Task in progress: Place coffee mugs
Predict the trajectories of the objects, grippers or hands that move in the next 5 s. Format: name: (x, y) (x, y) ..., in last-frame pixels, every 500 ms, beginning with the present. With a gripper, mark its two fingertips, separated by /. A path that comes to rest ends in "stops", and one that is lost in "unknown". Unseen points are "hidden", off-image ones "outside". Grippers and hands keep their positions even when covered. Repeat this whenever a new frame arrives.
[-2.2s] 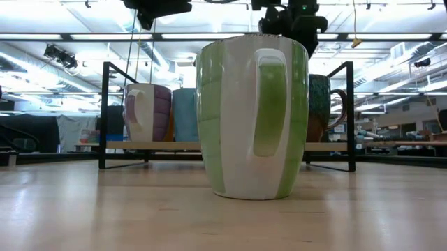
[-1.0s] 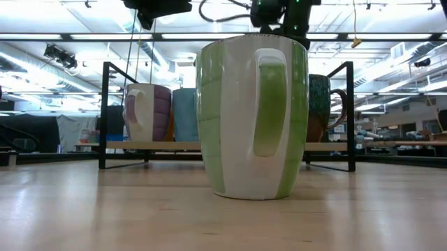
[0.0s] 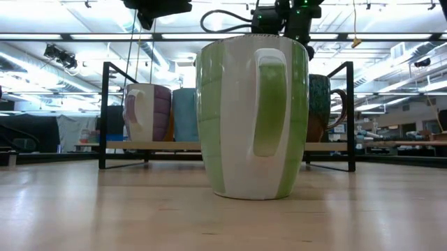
green and white striped mug: (252, 116) (252, 116) (252, 116) (252, 116) (253, 116) (253, 116) (254, 116) (255, 117) (259, 118) (262, 122) (252, 95)
robot's left gripper: (192, 5)/outside (192, 5)/outside (192, 5)/outside (185, 24)/(184, 14) (183, 27)/(182, 17) (173, 9)/outside outside (166, 0)/outside (165, 2)/outside (165, 2)/outside (164, 5)/outside
robot's right gripper: (285, 96)/(283, 99) (285, 94)/(282, 99) (286, 76)/(283, 80) (261, 24)/(254, 39) (259, 7)/(249, 33) (245, 9)/(242, 40) (243, 56)/(239, 78) (246, 91)/(239, 104) (241, 95)/(238, 100) (241, 103)/(240, 105) (239, 74)/(238, 75)

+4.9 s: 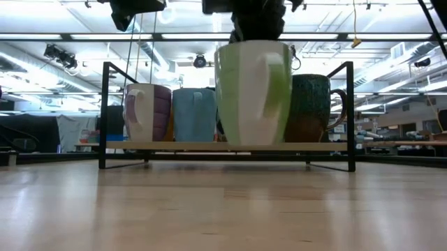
green and white striped mug: (254, 93) (244, 104) (240, 104) (240, 107) (244, 112) stops
robot's left gripper: (164, 5)/outside (162, 11)/outside (161, 13)/(159, 2) (161, 13)/(159, 2) (161, 13)/(159, 2) (161, 13)/(160, 2) (158, 28)/(156, 20) (132, 18)/(128, 9) (115, 27)/(112, 21) (112, 35)/(109, 29) (110, 45)/(105, 38)
robot's right gripper: (240, 80)/(239, 81) (236, 83)/(235, 84) (234, 88)/(234, 88) (236, 92)/(236, 92) (241, 103)/(241, 103) (241, 97)/(241, 99) (251, 48)/(253, 51) (288, 22)/(290, 26) (323, 23)/(325, 28) (348, 31)/(349, 38) (341, 56)/(343, 64)

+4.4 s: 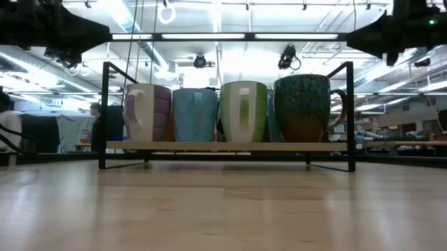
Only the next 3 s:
robot's left gripper: (112, 36)/(109, 29) (110, 43)/(105, 37) (110, 49)/(105, 41) stops
robot's right gripper: (346, 32)/(347, 38) (343, 45)/(344, 53) (341, 63)/(341, 71) stops

